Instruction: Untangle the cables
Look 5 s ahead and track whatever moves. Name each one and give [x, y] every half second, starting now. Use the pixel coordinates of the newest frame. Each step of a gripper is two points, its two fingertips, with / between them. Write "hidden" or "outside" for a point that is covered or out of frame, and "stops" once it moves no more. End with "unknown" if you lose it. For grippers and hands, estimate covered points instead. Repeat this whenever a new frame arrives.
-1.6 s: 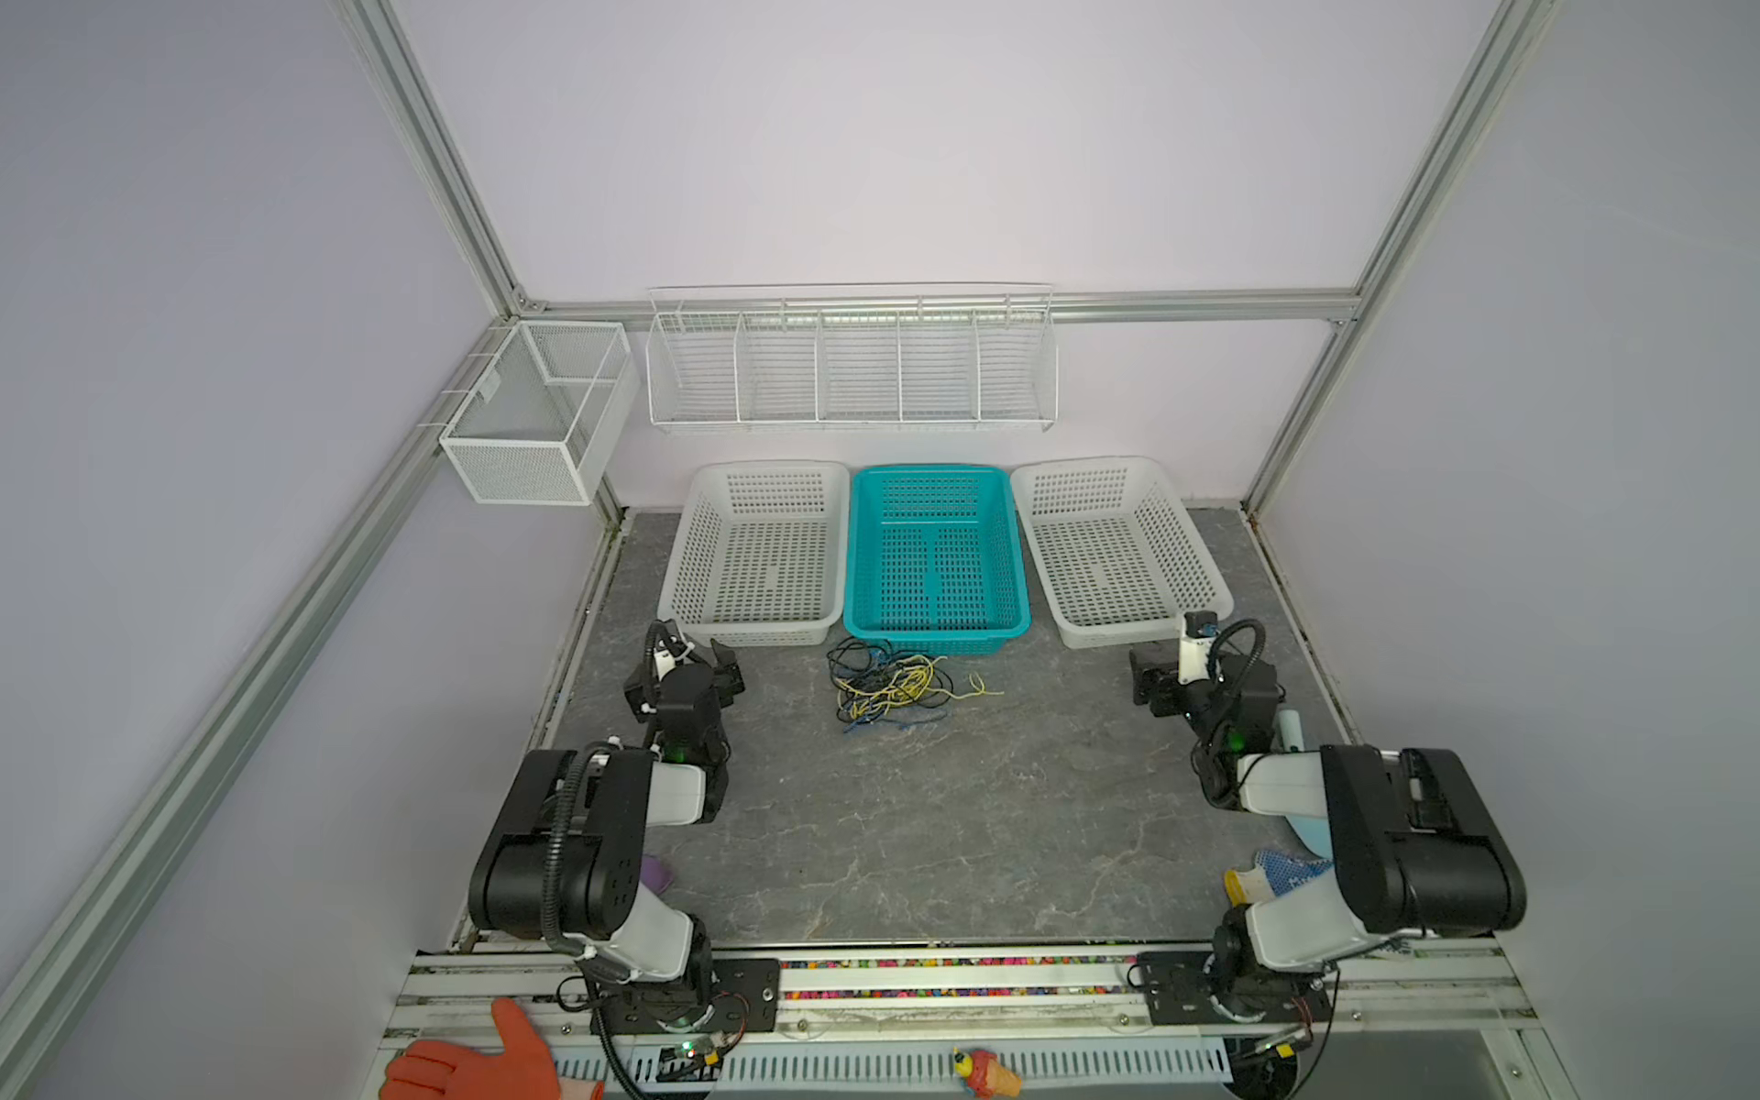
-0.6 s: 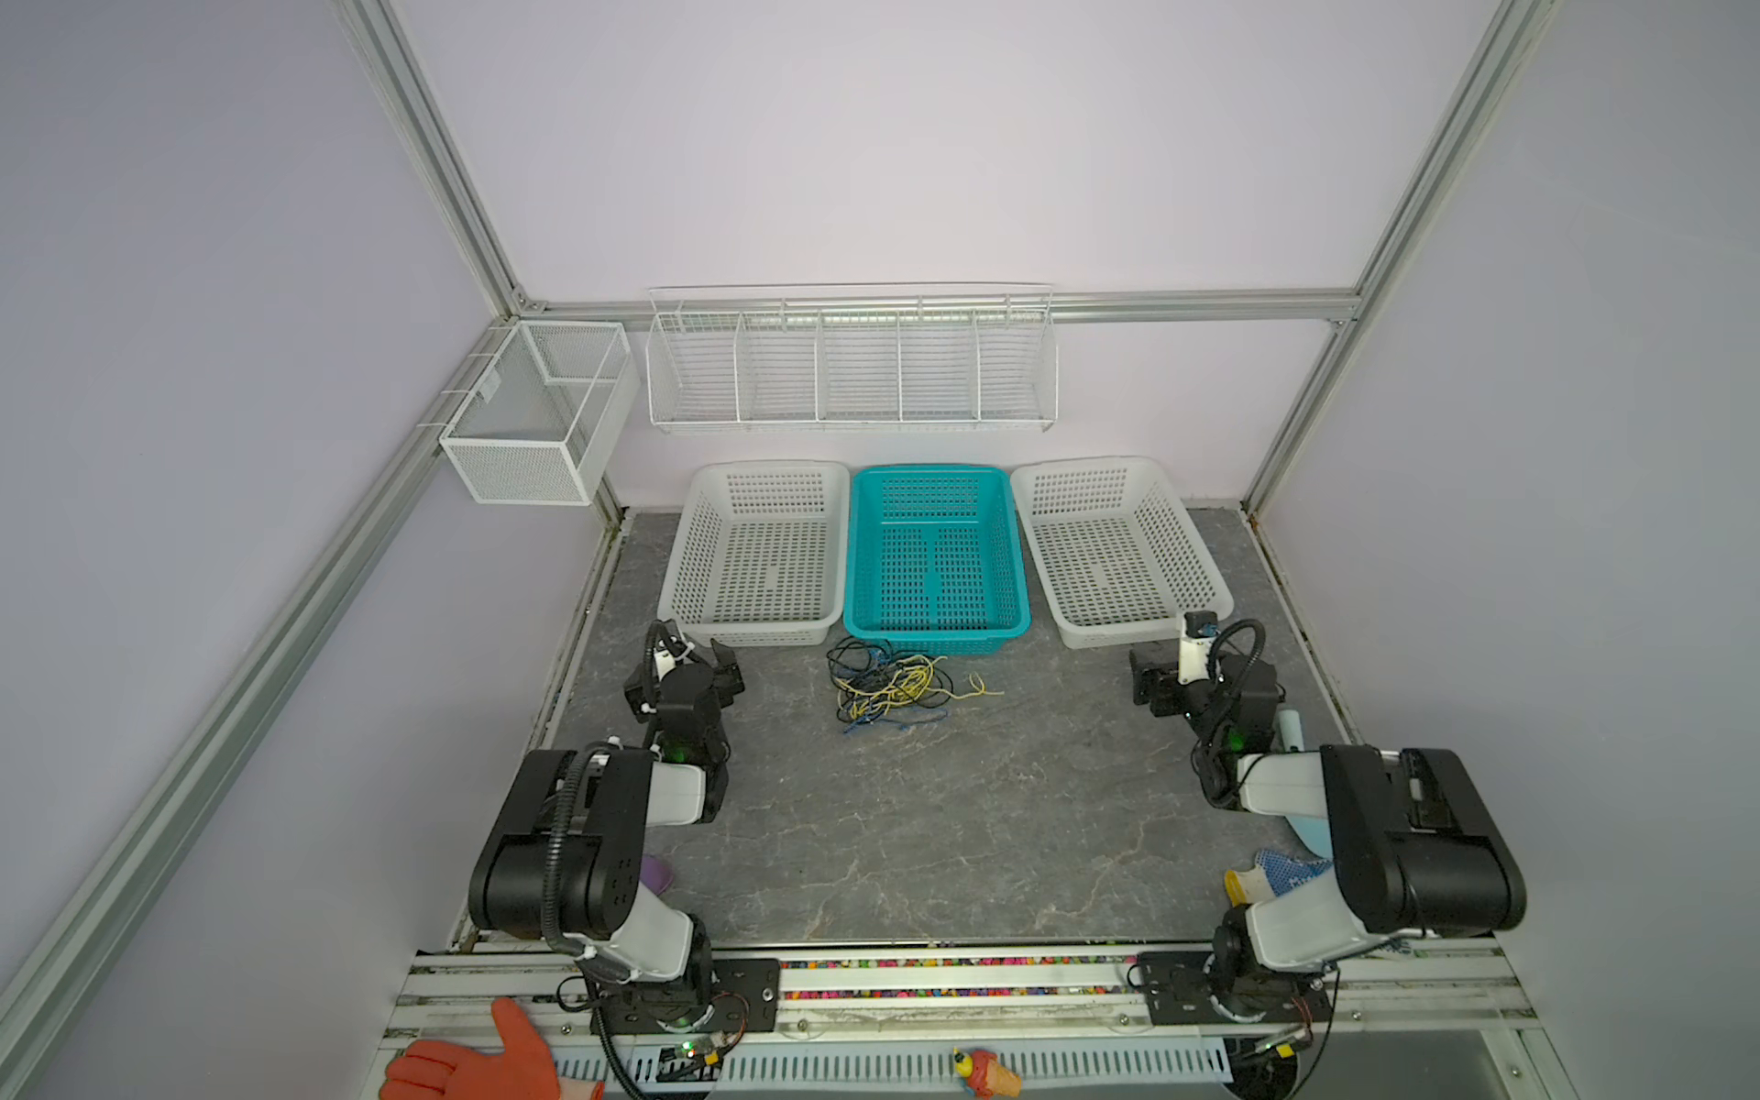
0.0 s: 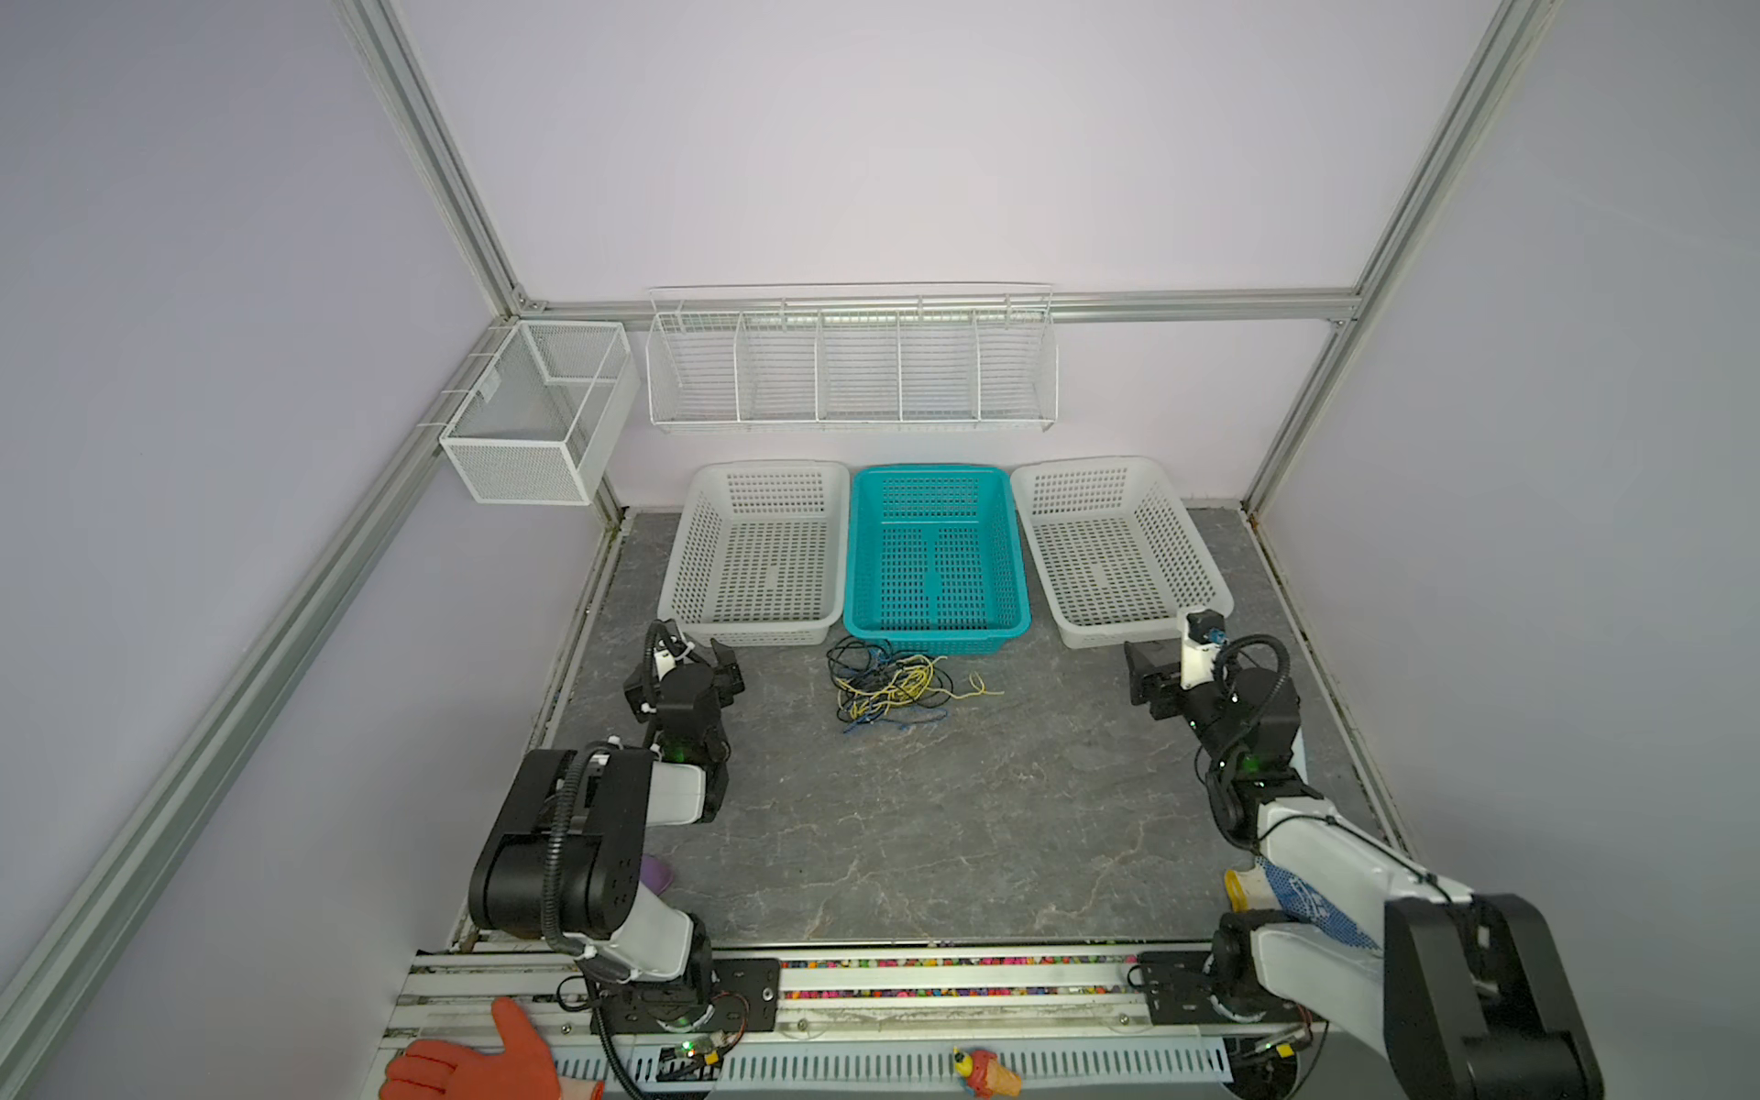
left gripper: [668, 641]/[723, 646] [689, 628]/[729, 645] [710, 615]/[735, 644] [742, 620]/[757, 657] [812, 684]/[834, 714] [842, 688]/[864, 716] [859, 667]/[878, 696] [874, 669]/[887, 690] [869, 692]/[877, 706] [850, 723]/[858, 737] [838, 743]/[846, 761]
right gripper: [1130, 690]/[1127, 649] [1108, 693]/[1098, 652] [1085, 696]/[1069, 655] [1055, 708]/[1032, 666] [1006, 754]/[981, 706] [1002, 780]/[977, 724] [992, 791]/[967, 731] [989, 802]/[960, 740] [987, 809]/[958, 746] [983, 815]/[954, 753] [956, 815]/[922, 761]

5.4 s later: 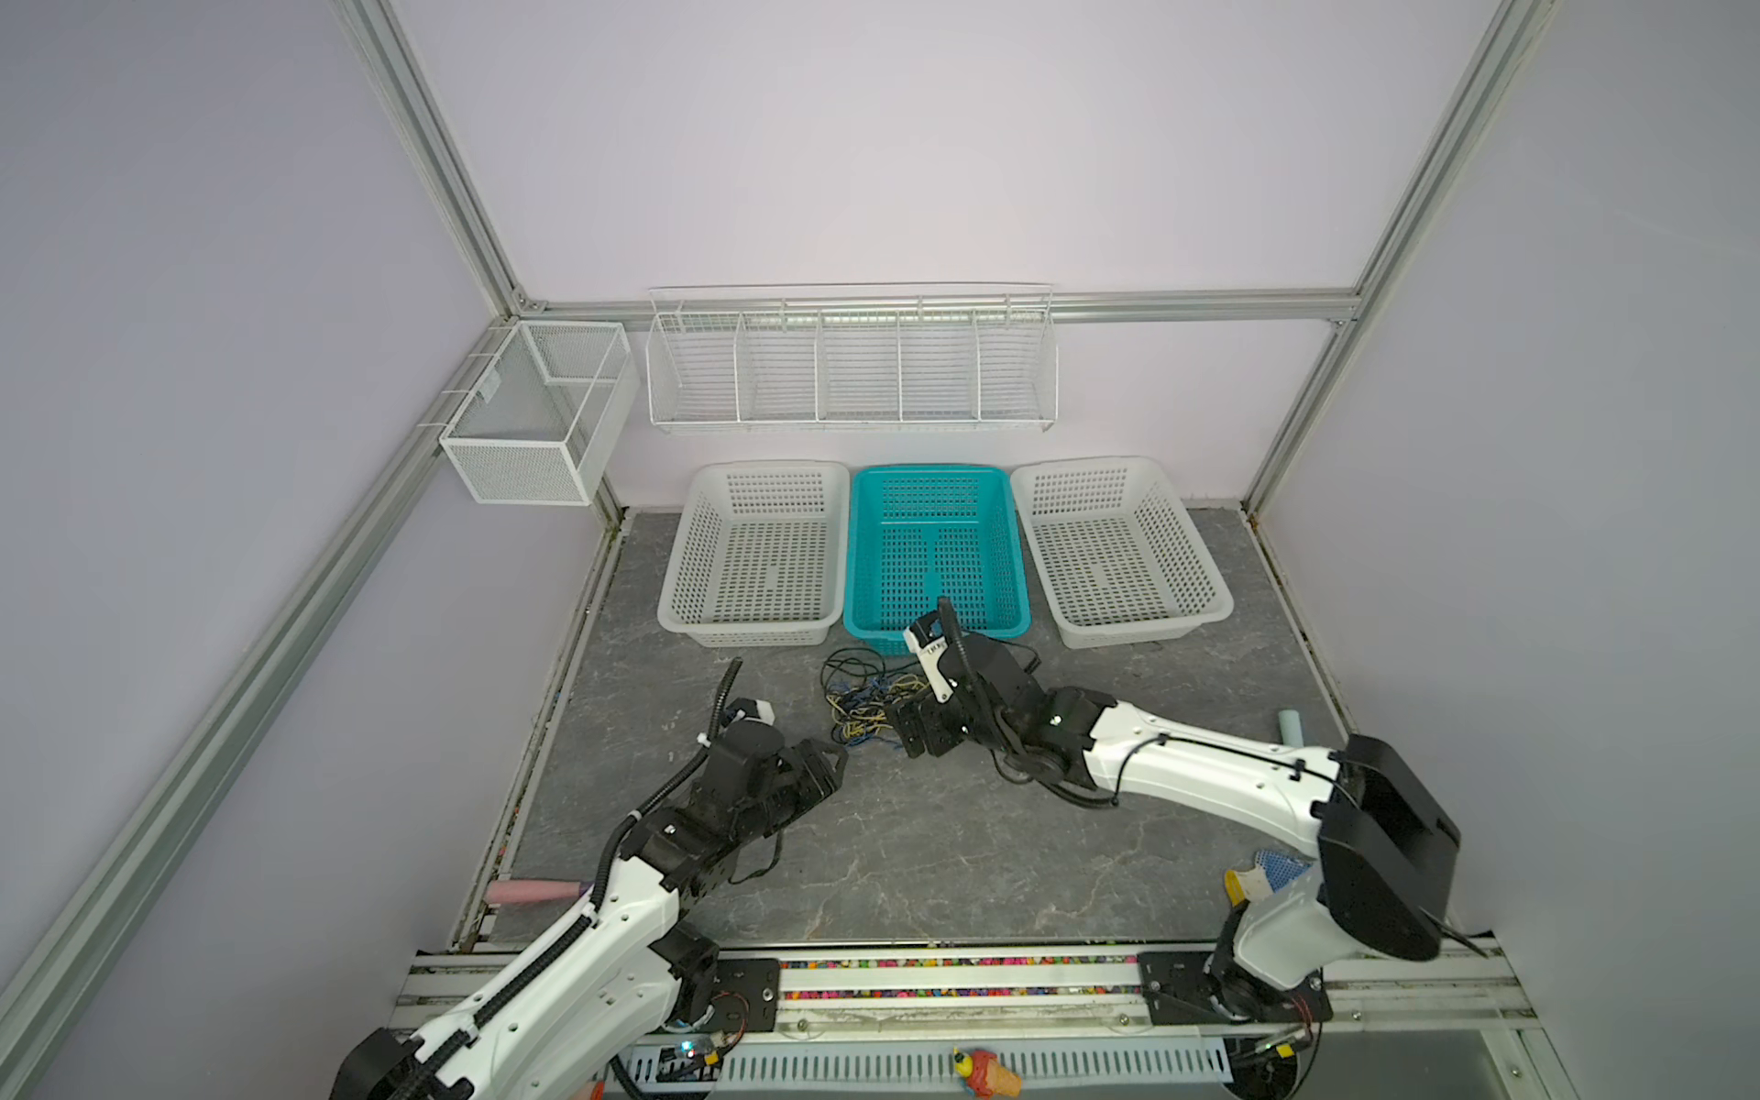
yellow cable: [891, 709] [883, 712] [883, 712] [878, 715] [884, 728] [902, 760] [916, 796] [926, 804] stops
black cable: [866, 685] [863, 685] [863, 682] [849, 688] [860, 702] [889, 727] [904, 763] stops
blue cable: [885, 712] [880, 712] [878, 712] [873, 717] [881, 739] [893, 771] [898, 807] [908, 815] stops
left gripper: [833, 745]/[841, 767] [836, 731]/[847, 754] [825, 743]/[836, 765] [835, 737]/[846, 759] [858, 738]/[869, 758] [857, 752]/[870, 774] [860, 762]/[874, 784] stops
right gripper: [910, 754]/[891, 715] [894, 748]/[877, 712] [910, 753]/[896, 724] [911, 764]/[899, 737] [926, 792]/[915, 764] [947, 826]/[935, 798] [962, 855]/[949, 827] [965, 852]/[951, 827] [964, 826]/[954, 809] [970, 816]/[961, 800] [963, 811]/[955, 797]

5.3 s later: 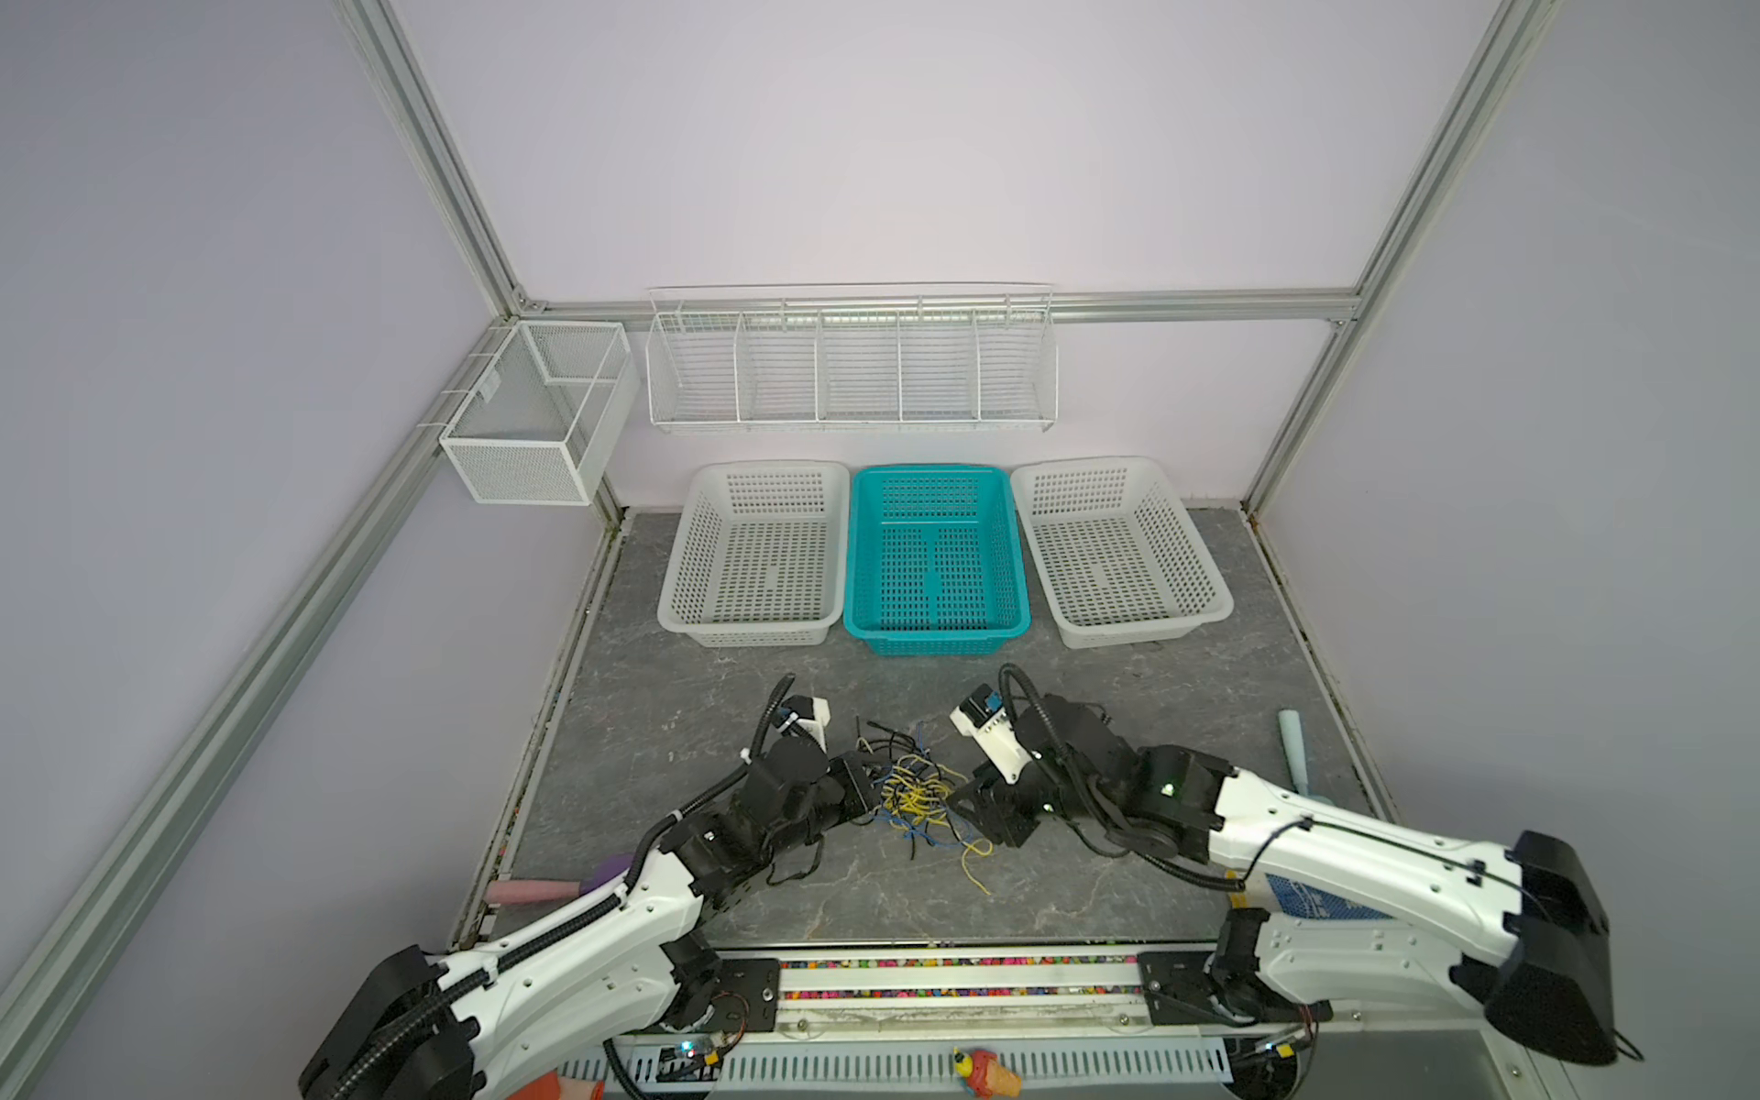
yellow cable: [924, 806] [927, 806] [921, 778] [951, 773] [965, 773] [964, 785] [966, 799] [969, 801] [976, 775] [988, 762] [992, 766]
black cable: [907, 770] [905, 773] [897, 770] [927, 770] [954, 764] [953, 763] [951, 765] [951, 769] [957, 759] [968, 754] [975, 756]
blue cable: [913, 819] [916, 817] [916, 797] [932, 792] [951, 795] [950, 805] [949, 812] [949, 813] [949, 803] stops
left gripper: [863, 770]/[875, 792] [872, 767]/[883, 789] [875, 759]/[888, 784] [891, 759]/[905, 786] [916, 767]/[927, 789] [907, 778]/[916, 798] stops
right gripper: [960, 808]/[951, 795] [932, 800]/[924, 784] [943, 795]/[935, 778] [976, 775]/[968, 759] [985, 784]/[976, 767] [985, 780]/[976, 764] [958, 767]/[950, 752] [926, 747]/[918, 734] [963, 720]/[957, 707] [1027, 702]/[1023, 691] [1053, 707]/[1050, 696]

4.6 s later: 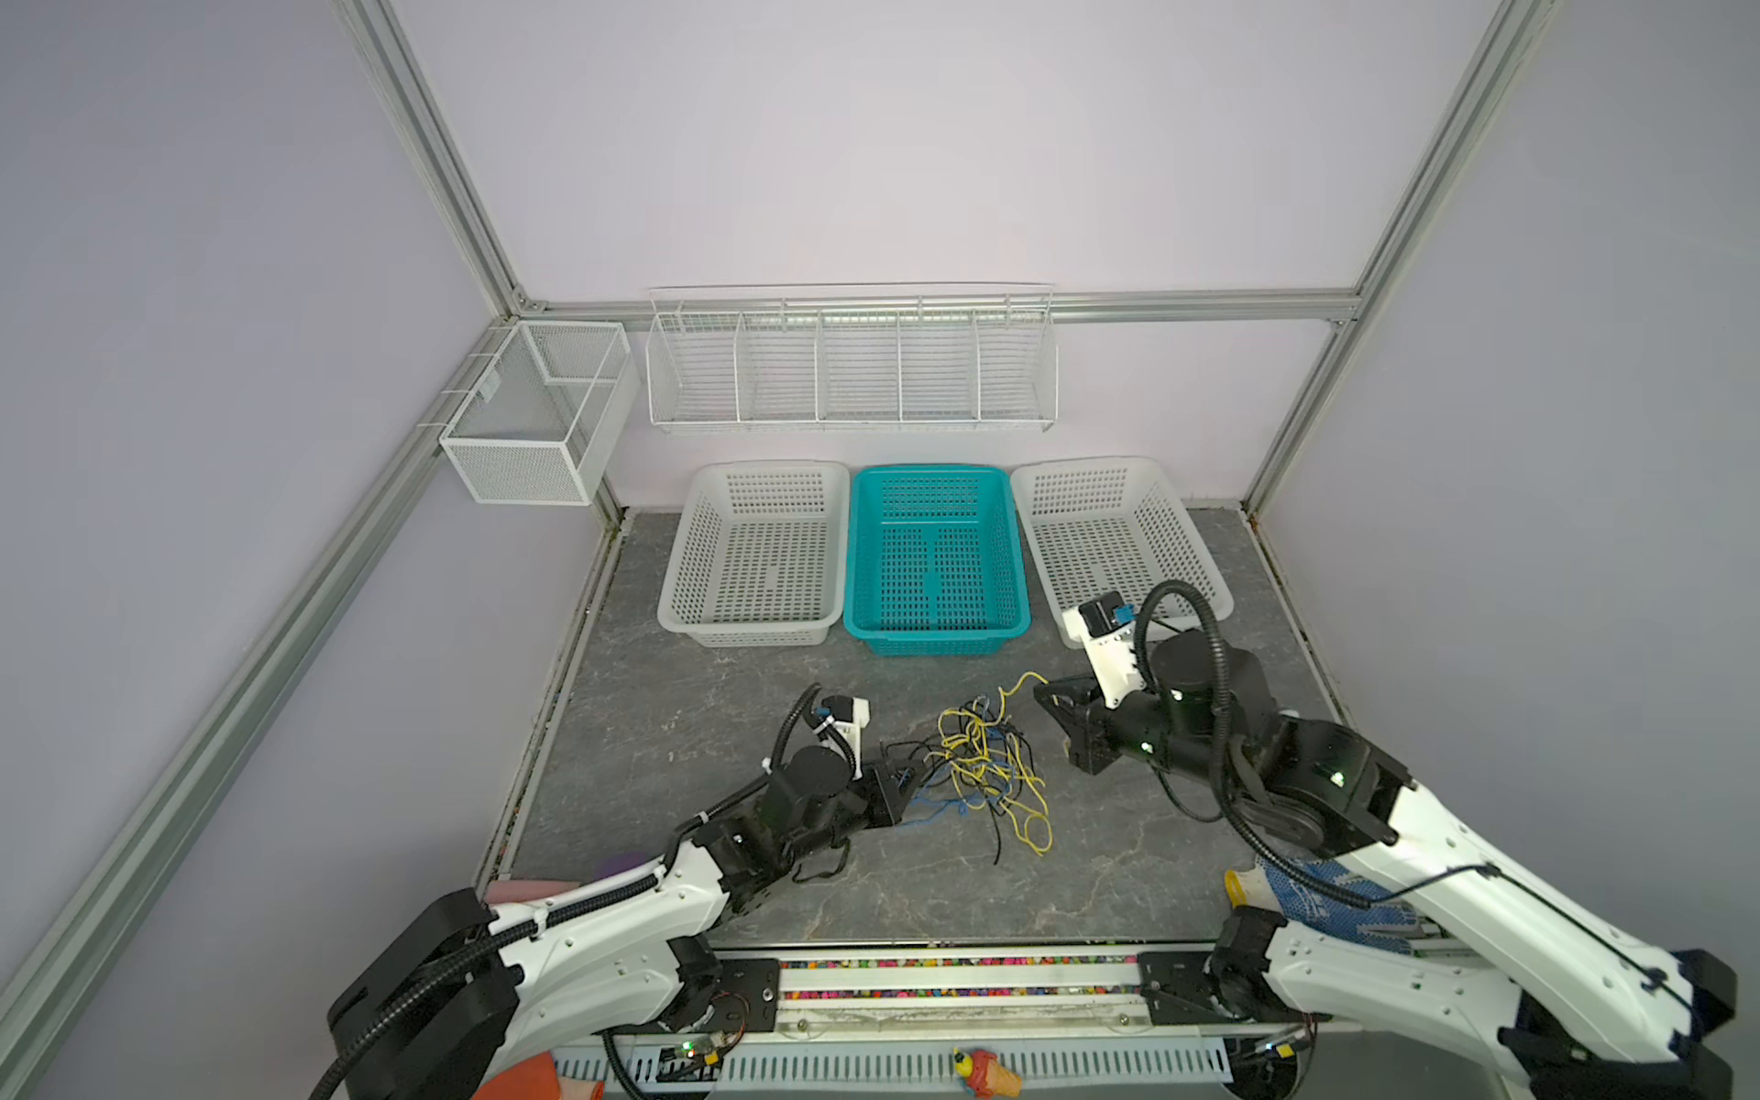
yellow cable: [990, 759] [993, 767] [971, 795] [963, 797] [957, 789] [995, 770] [1020, 764] [1015, 776] [1010, 788] [1003, 786] [983, 759]
black cable: [971, 754] [976, 756] [938, 764] [932, 767] [929, 770] [941, 786] [971, 781] [965, 783] [960, 785] [955, 780] [944, 762]
blue cable: [949, 795] [946, 789] [927, 808] [919, 808] [916, 808] [902, 817] [913, 808] [919, 791] [926, 773] [929, 758] [926, 742]
left gripper: [905, 775]/[913, 795] [897, 775]/[905, 795] [877, 789]/[885, 808] [869, 792]/[877, 811] [861, 795]/[869, 814] [847, 795]/[855, 811] [841, 786]/[850, 803] [846, 780]/[855, 797] [850, 774]/[860, 790] [857, 770]/[869, 786] [882, 768]/[895, 786]
right gripper: [1039, 698]/[1037, 687] [1056, 709]/[1053, 698] [1029, 762]/[1023, 748] [1009, 803]/[1001, 789] [1017, 786]/[1012, 775] [1103, 737]/[1100, 726] [1139, 726]/[1136, 715] [1079, 748]/[1074, 736] [1020, 770]/[1013, 757] [985, 776]/[977, 762] [985, 750]/[978, 734]

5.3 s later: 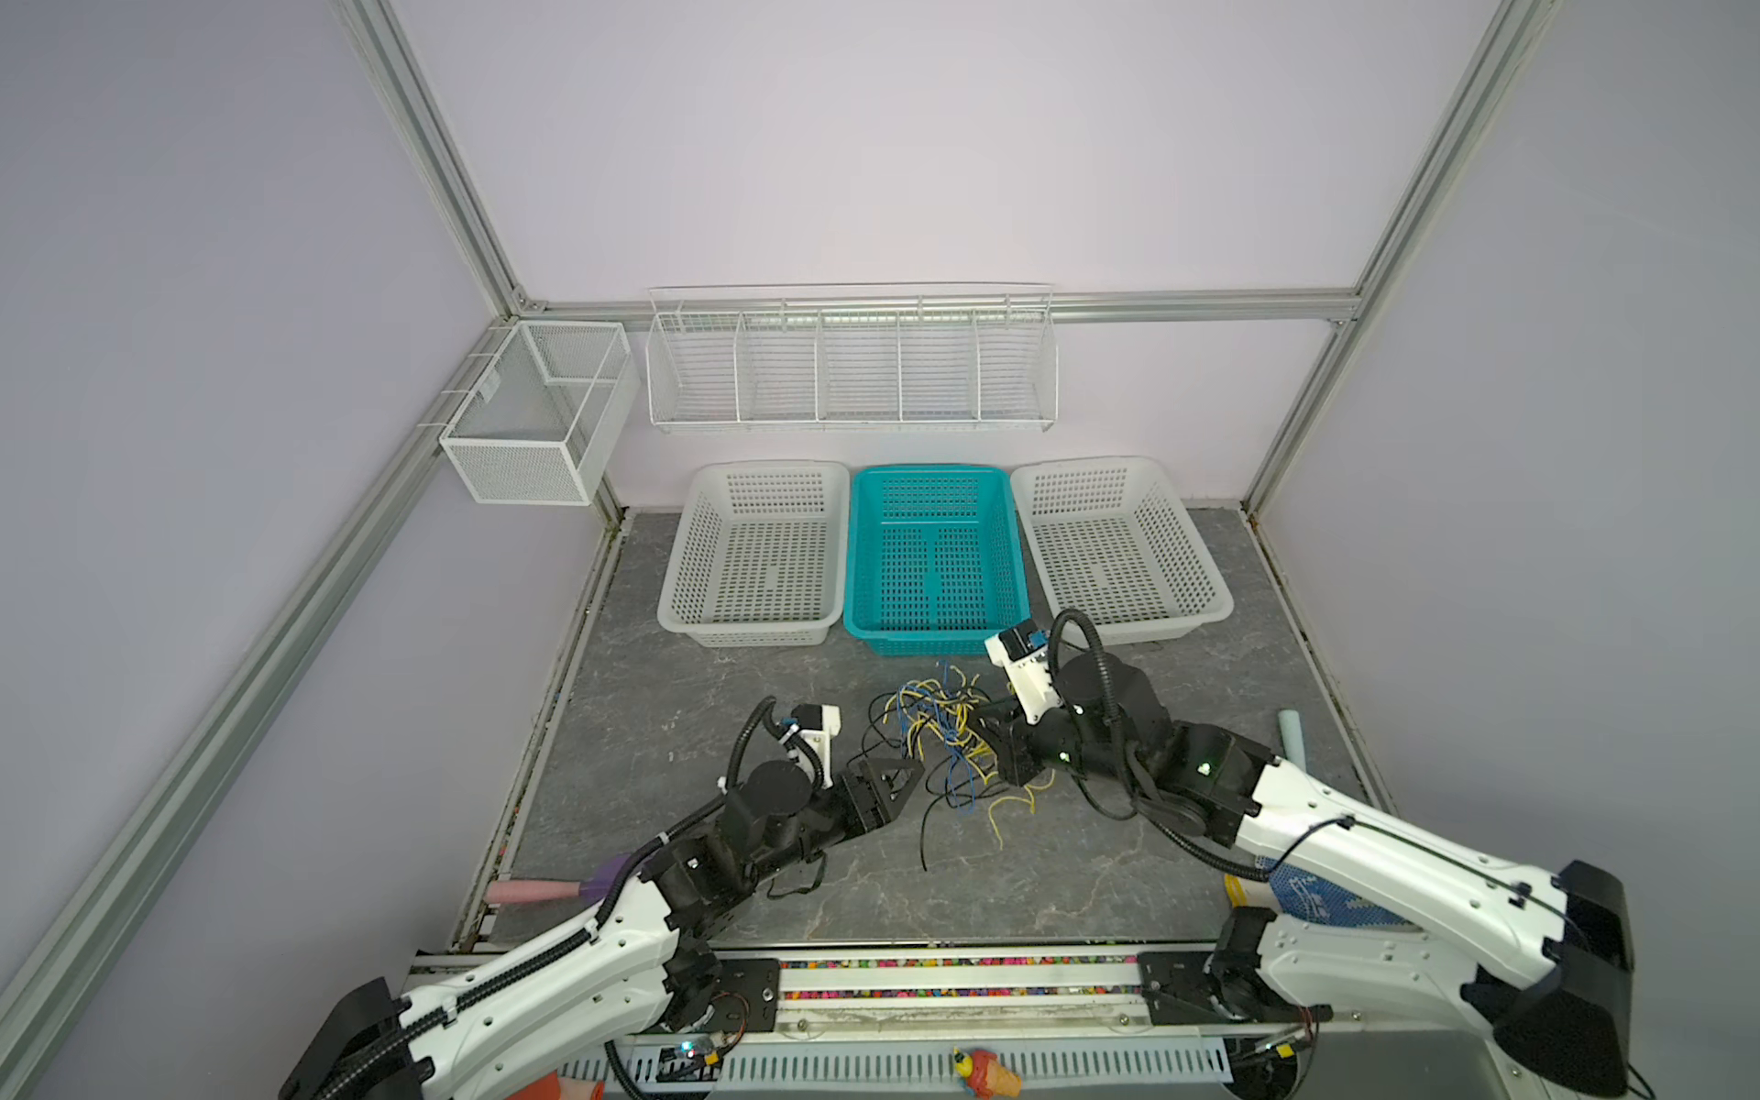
yellow cable: [971, 742] [997, 753] [1023, 763] [1024, 769] [1006, 772] [989, 774] [973, 784] [968, 816] [954, 819] [951, 819] [951, 789]
black cable: [938, 751] [957, 746] [977, 742] [980, 744] [971, 751] [963, 759] [956, 772] [947, 788] [937, 789] stops
blue cable: [924, 731] [940, 749] [956, 766] [959, 775] [954, 779] [948, 782] [941, 793] [928, 807] [918, 808] stops
left gripper: [897, 767]/[910, 786] [894, 756]/[894, 789] [892, 744]/[878, 791] [902, 744]/[889, 791] [922, 751]/[917, 789] [941, 759]/[946, 787] [943, 772]/[951, 794] [928, 790]/[936, 808] [915, 795]/[920, 811] [913, 795]/[919, 811] [900, 804]/[905, 820]
right gripper: [985, 734]/[979, 718] [1005, 739]/[999, 722] [1026, 743]/[1018, 727] [1024, 748]/[1016, 731] [1008, 753]/[1001, 736] [991, 757]/[985, 741] [987, 754]/[982, 738] [977, 757]/[972, 744] [952, 775]/[946, 762] [935, 780]/[930, 766] [978, 761]/[973, 747]

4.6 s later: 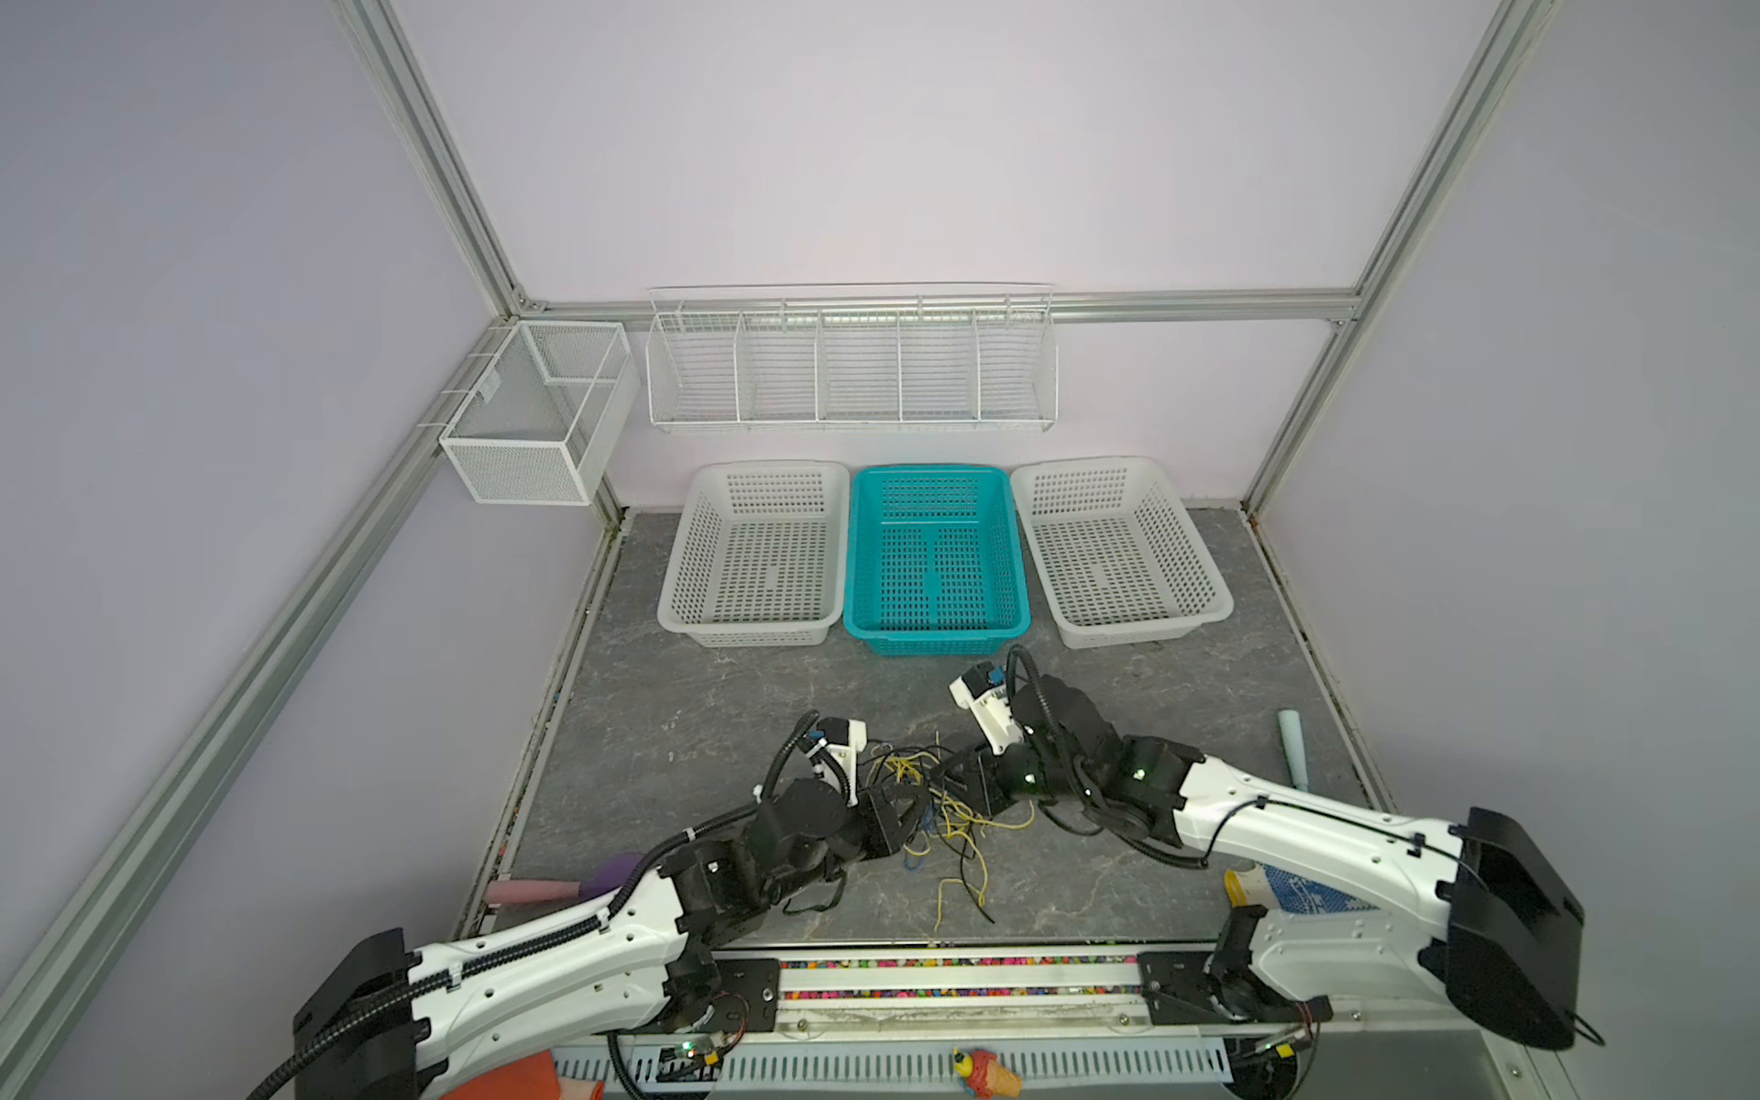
yellow cable: [951, 819] [951, 781] [988, 768] [1025, 756] [1011, 771] [989, 787] stops
black cable: [935, 789] [935, 773] [958, 760] [981, 748] [967, 754] [956, 765] [960, 767] [964, 762] [970, 744] [970, 718] [980, 677]
blue cable: [916, 808] [907, 819] [859, 798] [811, 776] [772, 736] [813, 718] [869, 723] [885, 749] [886, 806] [898, 849] [903, 846]
left gripper: [913, 795]/[919, 811] [897, 806]/[902, 822] [860, 787]/[865, 803] [823, 769]/[829, 783] [795, 739]/[801, 752] [826, 718]/[830, 734] [866, 720]/[869, 737] [876, 740]/[880, 758] [876, 766]/[882, 786] [895, 775]/[900, 795] [912, 775]/[917, 797]
right gripper: [932, 781]/[927, 767] [990, 756]/[985, 742] [1038, 754]/[1033, 739] [1086, 752]/[1081, 736] [1076, 762]/[1072, 746] [1018, 757]/[1012, 739] [957, 754]/[949, 737] [934, 739]/[927, 727] [963, 692]/[959, 681] [988, 644]/[986, 633] [1022, 578]/[1020, 567]

